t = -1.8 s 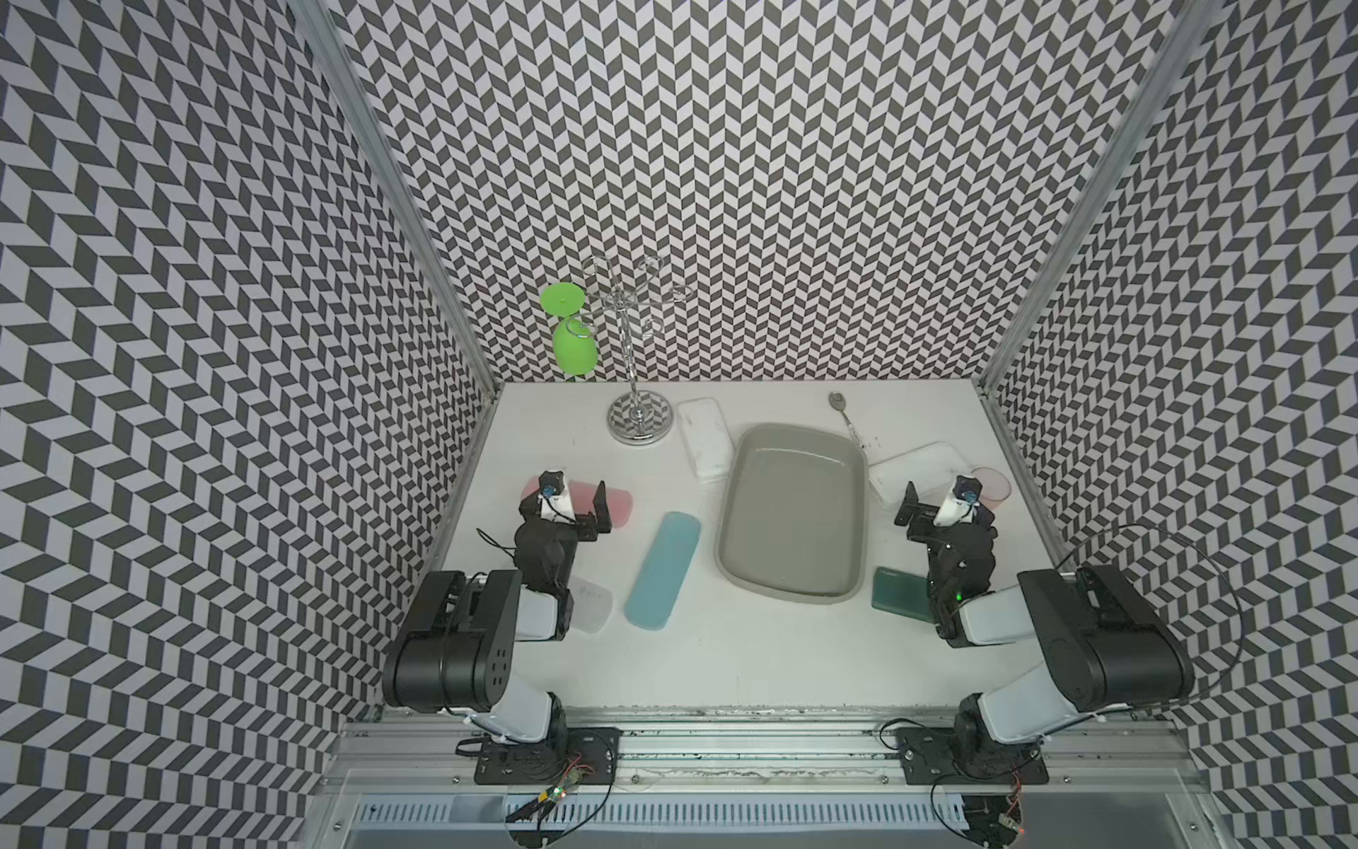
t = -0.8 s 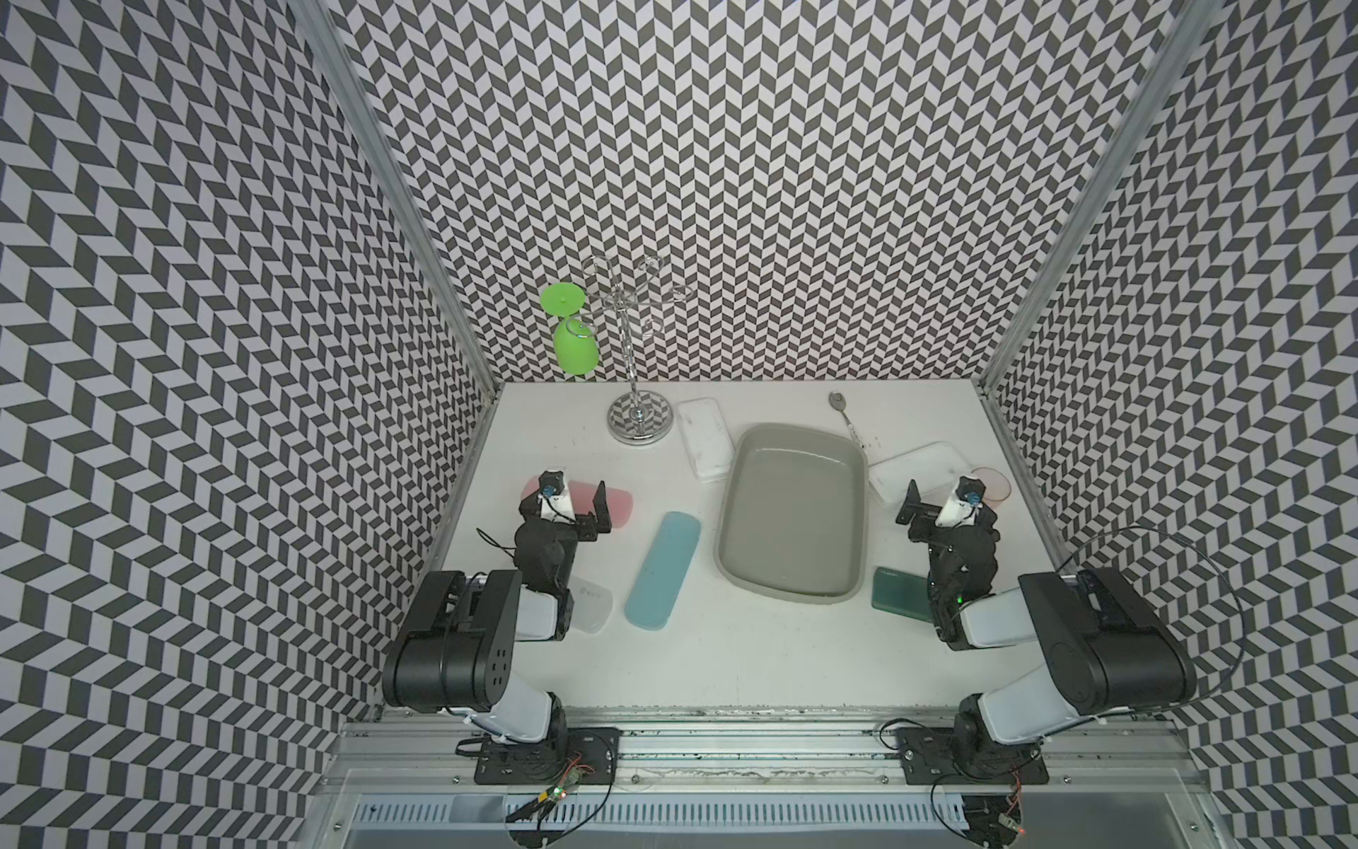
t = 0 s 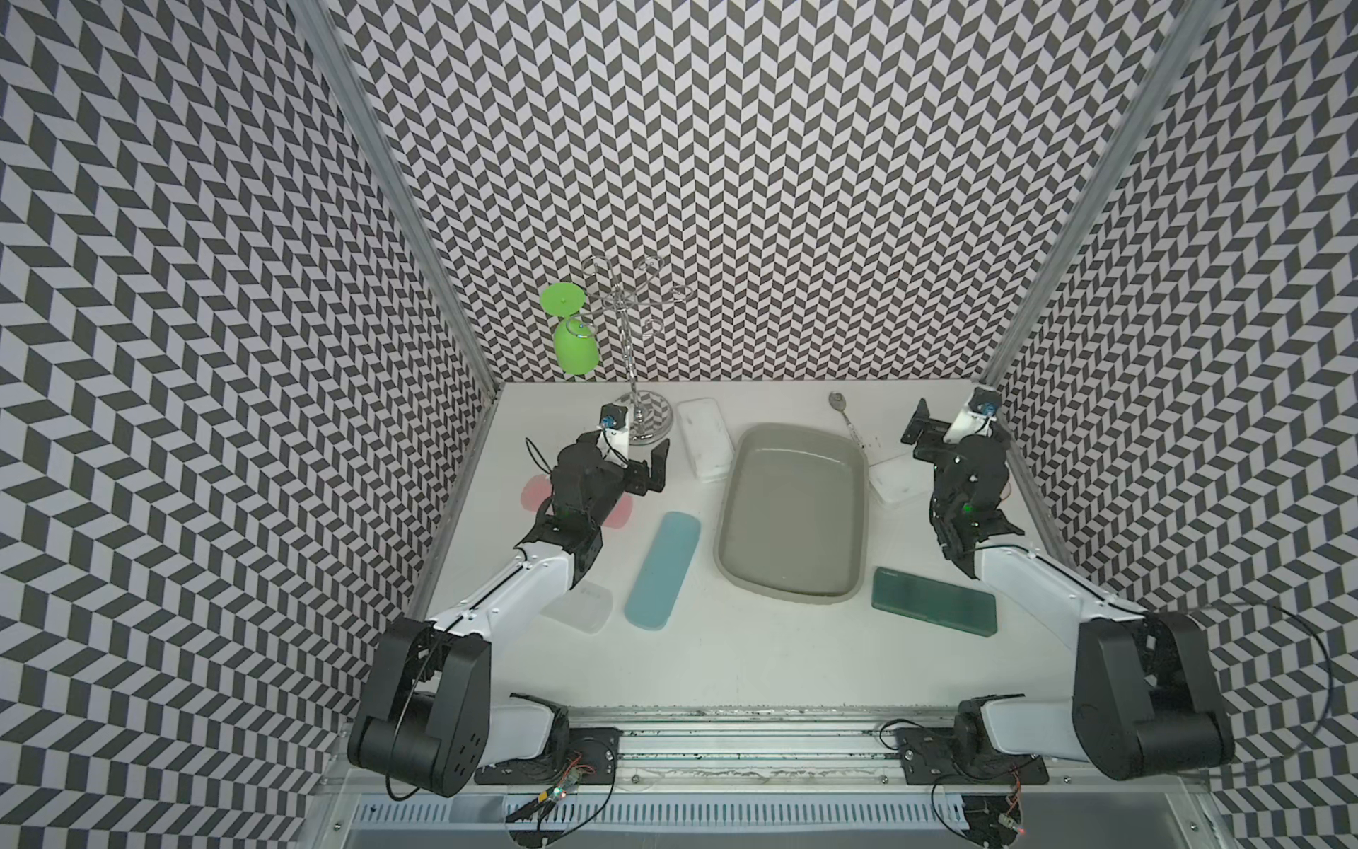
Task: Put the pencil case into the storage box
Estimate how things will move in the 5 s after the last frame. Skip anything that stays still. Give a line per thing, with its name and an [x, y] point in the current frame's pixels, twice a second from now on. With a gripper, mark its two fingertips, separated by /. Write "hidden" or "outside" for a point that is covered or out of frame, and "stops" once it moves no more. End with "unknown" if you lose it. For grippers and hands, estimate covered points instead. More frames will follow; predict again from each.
light blue pencil case: [662, 569] [662, 569] [662, 569] [663, 570] [664, 571] [664, 571] [664, 571] [677, 509] [725, 454] [780, 457] [783, 488]
robot's left gripper: [613, 428]/[664, 441] [646, 494]/[690, 511] [651, 537]/[693, 553] [658, 542]/[697, 558] [658, 538]/[700, 556] [645, 553]/[691, 568] [650, 559]/[689, 570] [659, 508]/[697, 518] [700, 423]/[737, 441] [768, 425]/[801, 449] [769, 470]/[802, 490]
robot's right gripper: [921, 402]/[980, 417] [899, 437]/[954, 453] [888, 467]/[942, 482] [888, 473]/[941, 488] [889, 474]/[943, 488] [892, 479]/[947, 493] [891, 483]/[947, 495] [892, 479]/[948, 491] [896, 474]/[952, 487] [916, 466]/[974, 484] [911, 483]/[969, 500]

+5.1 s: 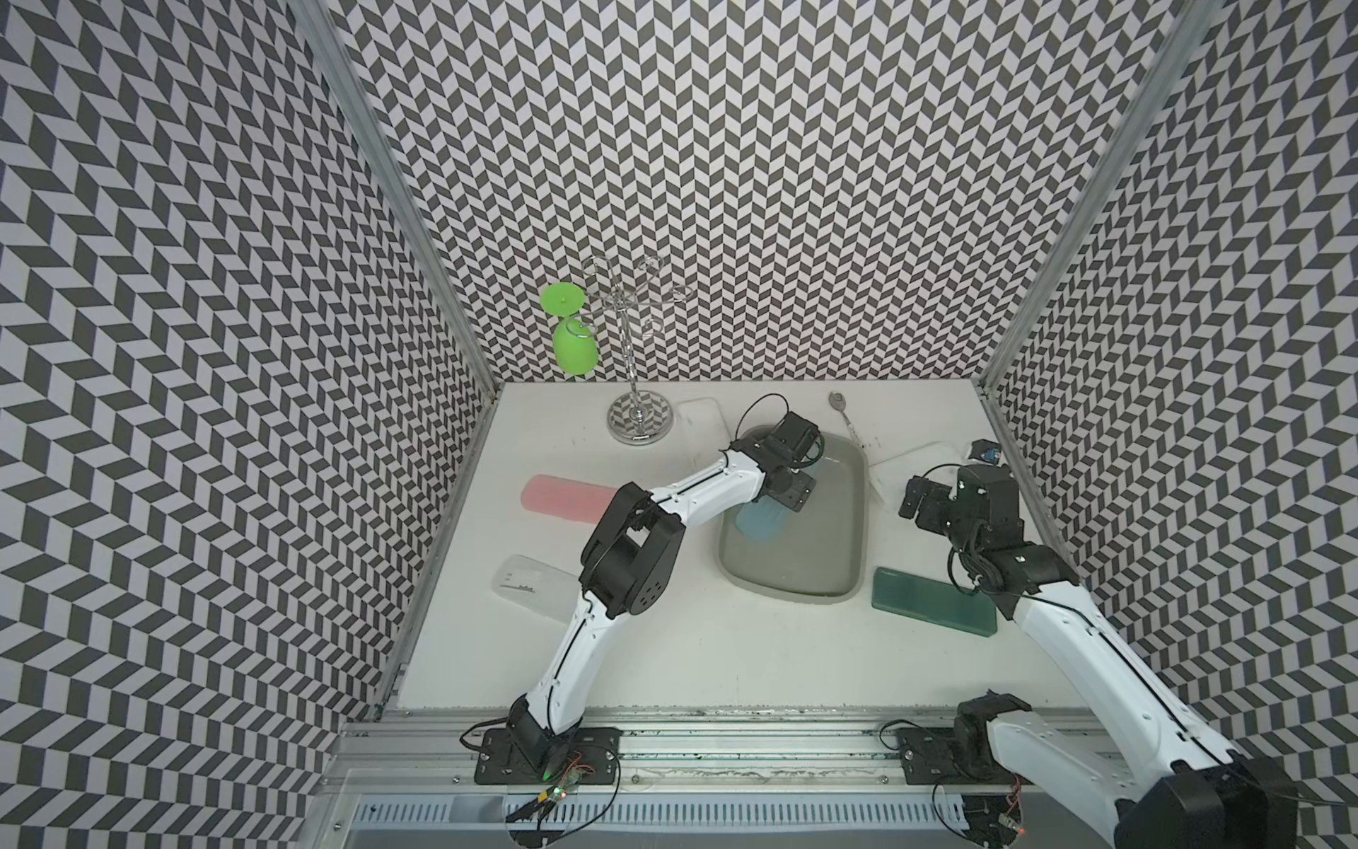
light blue pencil case: [781, 495] [783, 509] [785, 511] [788, 513] [789, 514] [789, 514] [789, 514] [788, 515] [783, 514] [764, 495] [752, 481]
gray storage box: [794, 512] [794, 512] [794, 512] [794, 512] [794, 512] [794, 512] [795, 512] [793, 513] [784, 512] [763, 491] [753, 476]
robot's left gripper: [768, 472]/[801, 491] [778, 483]/[798, 517] [792, 494]/[800, 536] [782, 475]/[802, 522] [745, 483]/[801, 492] [735, 587]/[781, 553] [751, 595]/[784, 555] [729, 599]/[752, 578] [708, 562]/[720, 555] [681, 532]/[690, 529] [664, 497]/[688, 492]
robot's right gripper: [910, 484]/[968, 501] [907, 500]/[964, 517] [904, 506]/[959, 526] [903, 499]/[958, 517] [844, 435]/[891, 432] [817, 423]/[853, 413] [809, 428]/[844, 415] [804, 449]/[839, 439] [807, 458]/[842, 448] [812, 487]/[849, 483] [808, 494]/[847, 495]

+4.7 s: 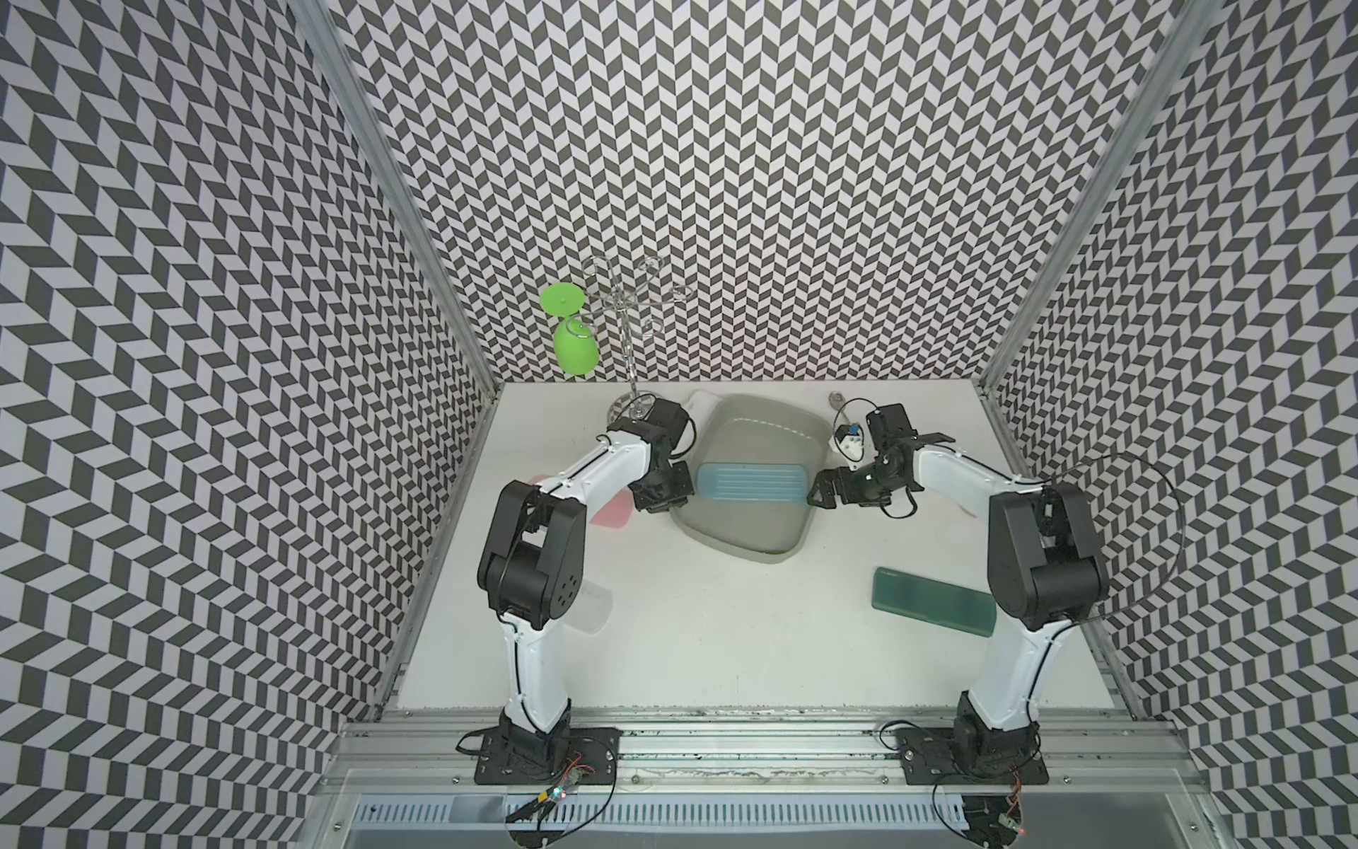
light blue pencil case: [753, 482] [752, 480] [750, 479] [749, 478] [759, 501] [756, 522] stops
gray storage box: [753, 478] [753, 475] [753, 473] [753, 471] [761, 499] [756, 518] stops
robot's left gripper: [669, 508]/[681, 504] [665, 502]/[692, 493] [720, 530]/[746, 511] [721, 546]/[745, 529] [683, 546]/[712, 535] [661, 553]/[691, 541] [652, 502]/[690, 490] [640, 524]/[683, 516] [622, 543]/[670, 532] [619, 538]/[664, 519] [637, 547]/[676, 532]
robot's right gripper: [808, 500]/[847, 499] [803, 452]/[842, 448] [791, 435]/[826, 422] [799, 438]/[822, 429] [826, 471]/[837, 471] [834, 521]/[842, 525] [821, 512]/[829, 520] [813, 521]/[820, 529] [817, 522]/[823, 530] [823, 541]/[828, 550] [806, 519]/[824, 552]

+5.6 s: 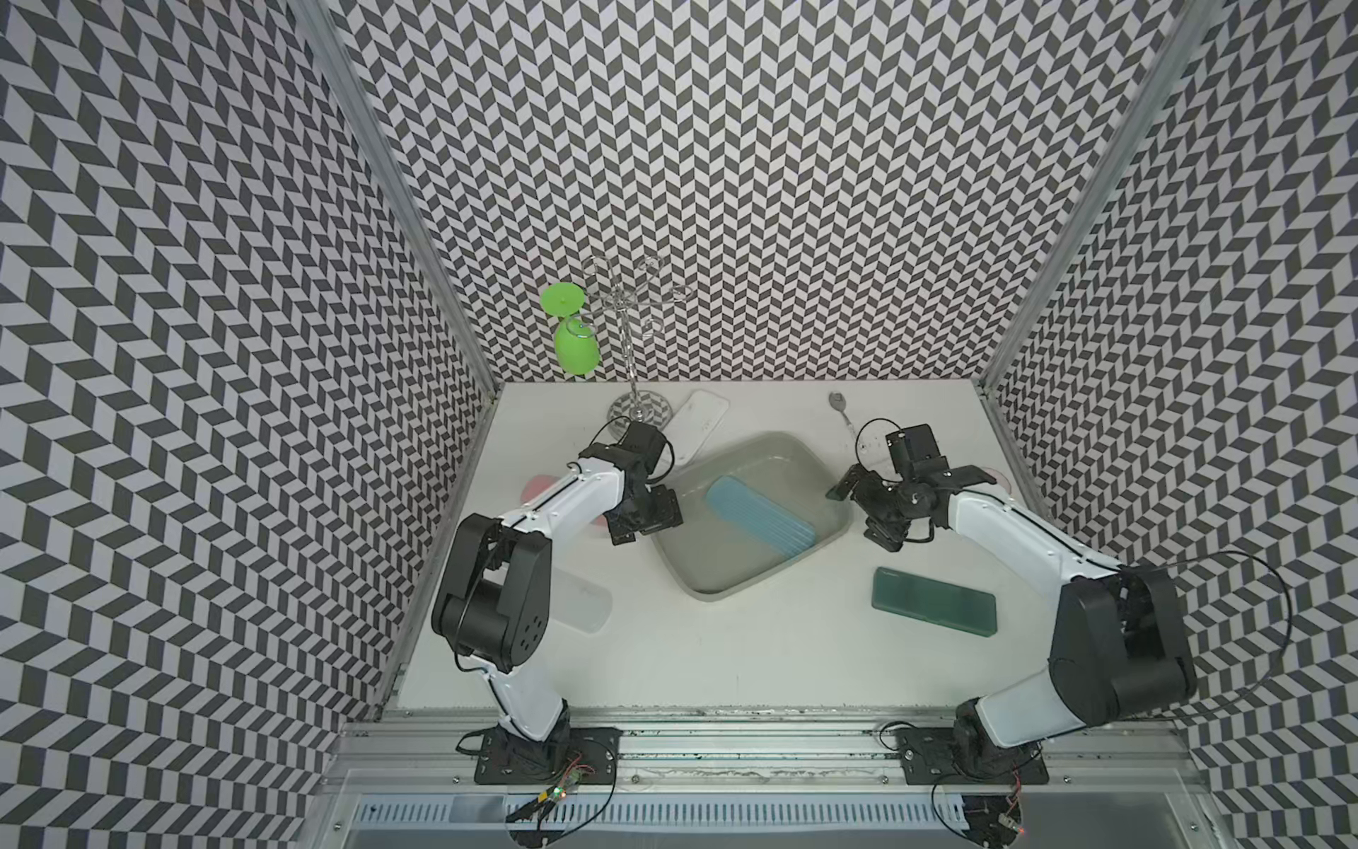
light blue pencil case: [762, 516] [762, 516] [762, 516] [765, 520] [770, 527] [770, 529] [771, 529] [784, 526] [808, 520] stops
robot's left gripper: [636, 537]/[675, 524] [632, 536]/[672, 520] [628, 509]/[669, 496] [641, 439]/[681, 436] [645, 425]/[691, 431] [650, 455]/[697, 455] [611, 473]/[662, 460] [600, 495]/[650, 481] [599, 504]/[650, 491] [620, 440]/[669, 432] [668, 433]/[710, 445]
robot's right gripper: [828, 495]/[864, 533] [813, 468]/[852, 470] [819, 515]/[838, 516] [831, 539]/[845, 543] [833, 547]/[870, 556] [798, 491]/[835, 482] [742, 534]/[772, 511] [754, 522]/[786, 500] [780, 507]/[815, 489] [766, 481]/[804, 469] [769, 510]/[807, 499]

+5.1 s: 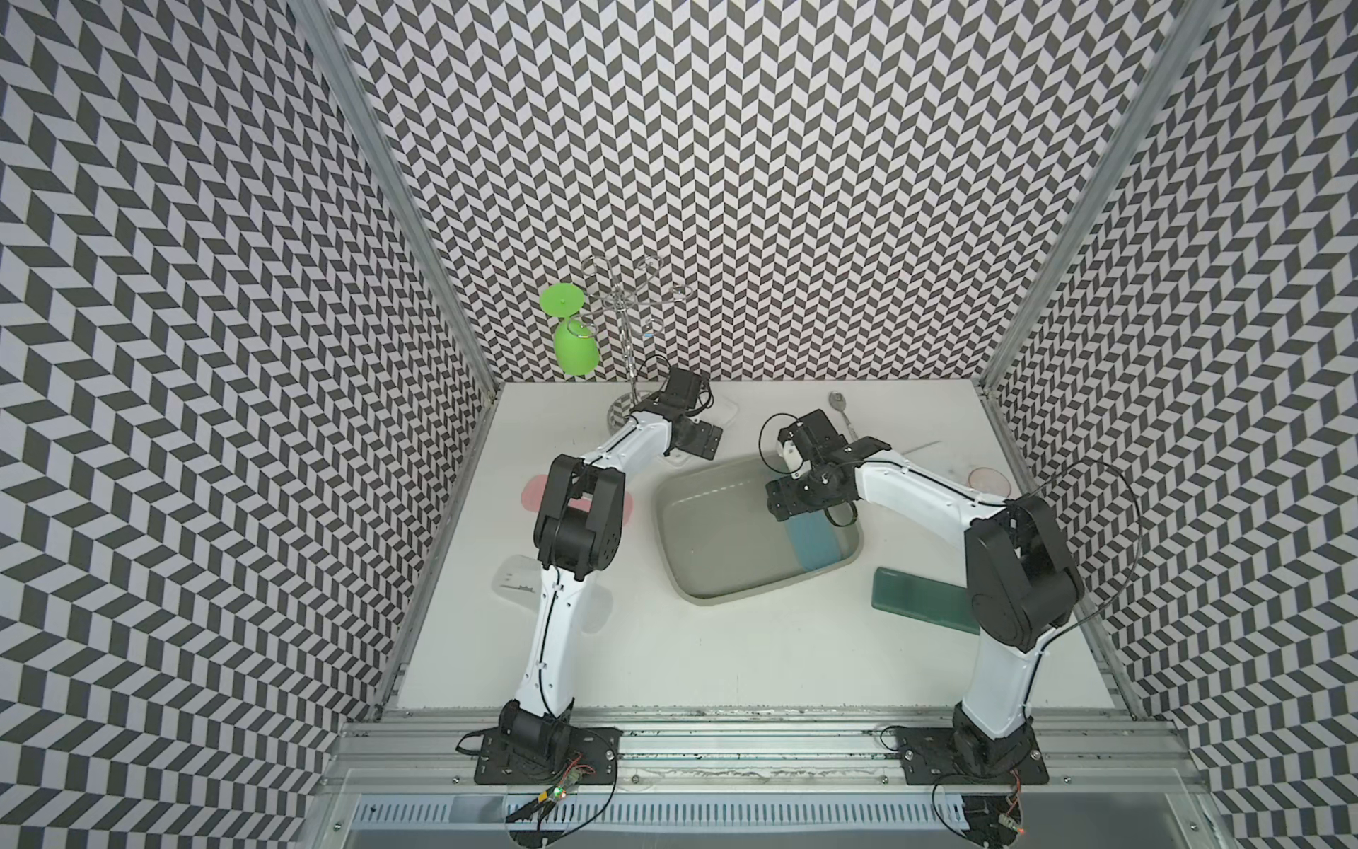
white pencil case: [698, 431] [697, 430] [696, 429] [697, 431] [698, 433] [698, 433] [698, 433] [702, 423] [707, 424] [713, 473] [721, 525]
robot's left gripper: [669, 428]/[710, 442] [666, 423]/[705, 441] [668, 423]/[706, 440] [671, 431]/[709, 447] [671, 434]/[709, 450] [671, 436]/[710, 450] [674, 440]/[711, 452] [677, 435]/[715, 444] [683, 424]/[722, 431] [703, 433]/[749, 439] [694, 534]/[744, 529]
robot's right gripper: [769, 508]/[806, 498] [770, 512]/[808, 502] [774, 516]/[812, 506] [775, 529]/[813, 521] [778, 526]/[817, 518] [778, 513]/[818, 505] [782, 514]/[822, 505] [783, 510]/[823, 501] [788, 509]/[828, 500] [800, 501]/[840, 495] [803, 510]/[843, 505]

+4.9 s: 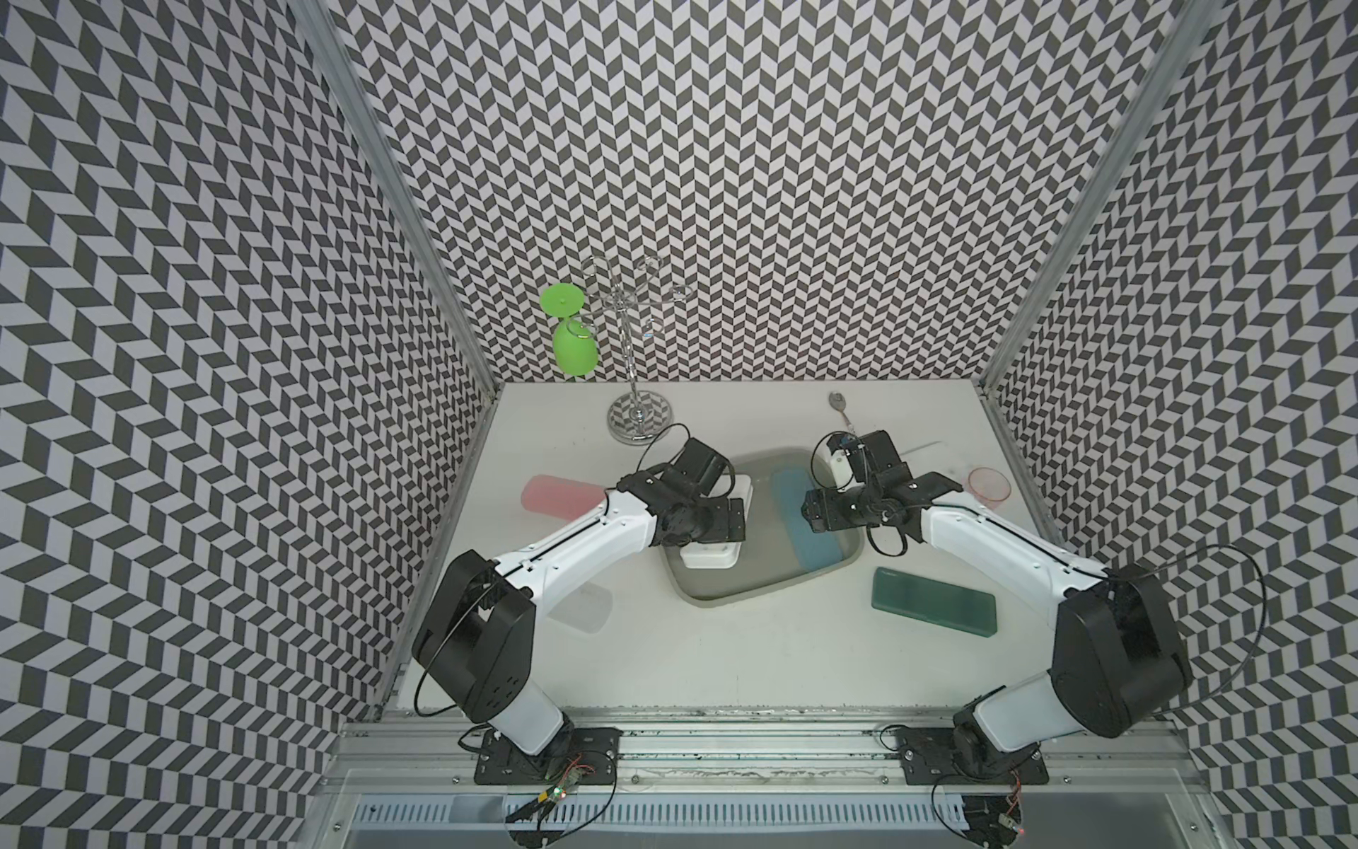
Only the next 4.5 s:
white pencil case: [717, 522] [735, 536] [742, 543] [743, 545] [739, 547] [742, 537] [747, 530] [745, 532] [741, 541] [737, 546]
robot's left gripper: [691, 528]/[741, 524] [716, 544]/[766, 539] [723, 532]/[774, 527] [722, 553]/[772, 550] [717, 554]/[767, 552] [714, 545]/[765, 547] [728, 524]/[779, 536] [708, 531]/[761, 540] [713, 541]/[763, 547] [709, 548]/[759, 553]
robot's right gripper: [803, 511]/[843, 505] [801, 506]/[841, 500] [795, 504]/[832, 498] [751, 505]/[762, 504] [744, 522]/[750, 522] [744, 516]/[750, 517] [764, 502]/[773, 505] [761, 499]/[770, 501] [752, 504]/[759, 507] [741, 525]/[748, 529]

